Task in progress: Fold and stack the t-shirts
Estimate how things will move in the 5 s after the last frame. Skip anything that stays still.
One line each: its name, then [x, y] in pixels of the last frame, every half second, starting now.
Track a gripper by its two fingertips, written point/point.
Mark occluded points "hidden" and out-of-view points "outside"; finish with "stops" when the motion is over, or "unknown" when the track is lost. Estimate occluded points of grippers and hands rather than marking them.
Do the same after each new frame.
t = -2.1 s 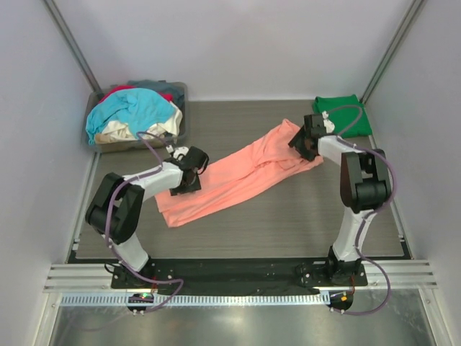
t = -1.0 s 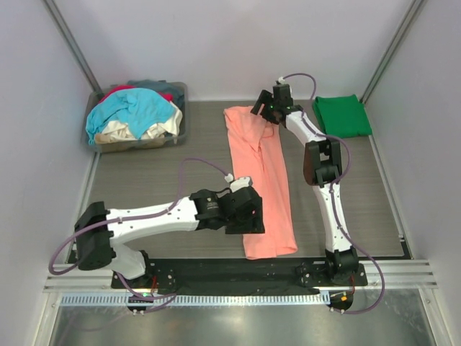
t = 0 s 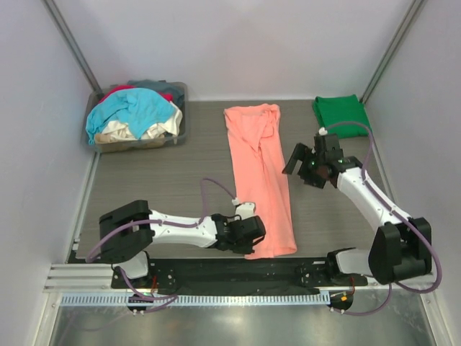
salmon pink t-shirt: [262, 182] [252, 180] [252, 180] [253, 183] [253, 171] [253, 159] [254, 155] stops
robot's left gripper: [250, 249]/[250, 249] [222, 246]/[230, 244] [223, 245]/[233, 243] [230, 250]/[230, 250] [237, 229]/[237, 229] [229, 182]/[229, 182] [230, 168]/[230, 168] [231, 163]/[232, 163] [218, 128]/[230, 122] [226, 164]/[238, 161] [218, 202]/[232, 200]
robot's right gripper: [283, 171]/[304, 181] [273, 228]/[291, 235] [267, 249]/[275, 252] [280, 250]/[280, 250] [277, 224]/[277, 224] [281, 176]/[282, 176] [279, 161]/[279, 161] [277, 156]/[278, 156] [277, 114]/[289, 118] [278, 161]/[290, 164] [280, 194]/[294, 200]

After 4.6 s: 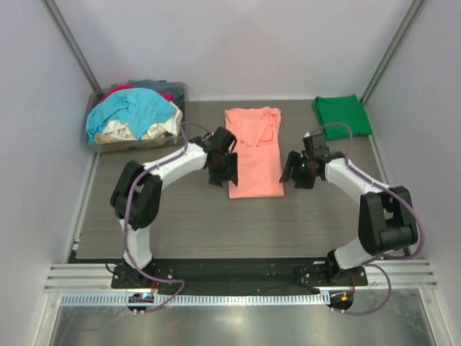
salmon pink t-shirt: [254, 153] [254, 153] [254, 153] [254, 153] [254, 153] [252, 163] [254, 181] [256, 179] [258, 177] [256, 174] [254, 170]
robot's left gripper: [224, 185]/[237, 184] [217, 205]/[231, 202] [222, 199]/[234, 196] [228, 196]/[236, 194] [234, 194]/[234, 194] [235, 204]/[235, 204] [237, 220]/[237, 220] [237, 208]/[237, 208] [232, 182]/[232, 182] [226, 161]/[226, 161] [226, 157]/[226, 157]
robot's right gripper: [280, 181]/[294, 186] [279, 194]/[291, 199] [277, 190]/[284, 193] [278, 191]/[281, 192] [279, 192]/[279, 192] [284, 197]/[284, 197] [292, 206]/[292, 206] [298, 197]/[298, 197] [291, 171]/[291, 171] [281, 150]/[281, 150] [277, 147]/[277, 147]

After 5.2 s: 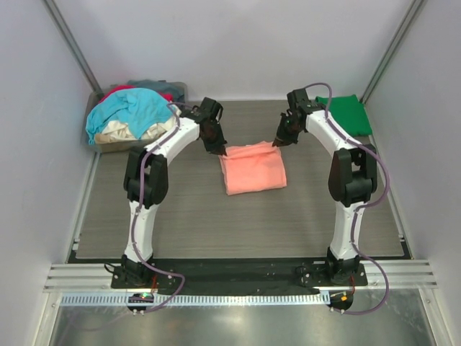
robot's left gripper: [225, 154]/[225, 154] [200, 133]/[212, 128] [238, 187]/[247, 186] [234, 197]/[240, 196] [234, 176]/[243, 175] [237, 183]/[244, 183] [224, 162]/[237, 163] [217, 149]/[229, 147] [218, 152]/[230, 151] [191, 139]/[207, 138] [160, 190]/[178, 190]
robot's right gripper: [275, 145]/[276, 145] [271, 133]/[288, 140] [273, 180]/[277, 182] [279, 200]/[281, 201] [264, 166]/[266, 167] [274, 183]/[276, 184] [273, 154]/[281, 157] [265, 152]/[272, 155] [265, 145]/[276, 153] [277, 142]/[291, 149] [273, 149]/[286, 157]

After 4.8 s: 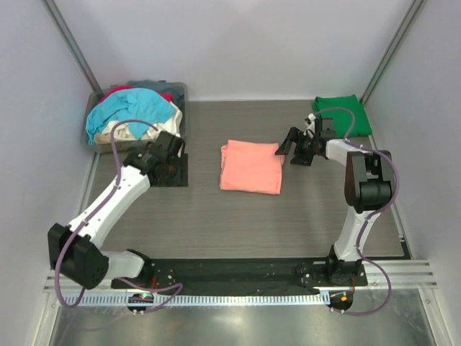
salmon pink t-shirt: [251, 167] [249, 167] [236, 177] [257, 164] [303, 134] [340, 112] [339, 113] [344, 119] stops
robot's left gripper: [168, 183]/[185, 183] [157, 190]/[175, 189] [156, 190]/[174, 189] [147, 191]/[166, 189] [146, 192]/[163, 189] [148, 192]/[165, 189] [149, 192]/[165, 189] [149, 192]/[165, 189] [147, 191]/[163, 189] [146, 191]/[163, 188] [141, 191]/[162, 187]
robot's right gripper: [276, 154]/[291, 162] [261, 148]/[273, 155] [256, 164]/[256, 165] [272, 147]/[273, 148] [316, 115]/[318, 115] [348, 91]/[350, 91] [350, 89]/[352, 89] [357, 100]/[358, 100] [355, 105]/[357, 105] [361, 89]/[384, 92] [374, 41]/[400, 53]

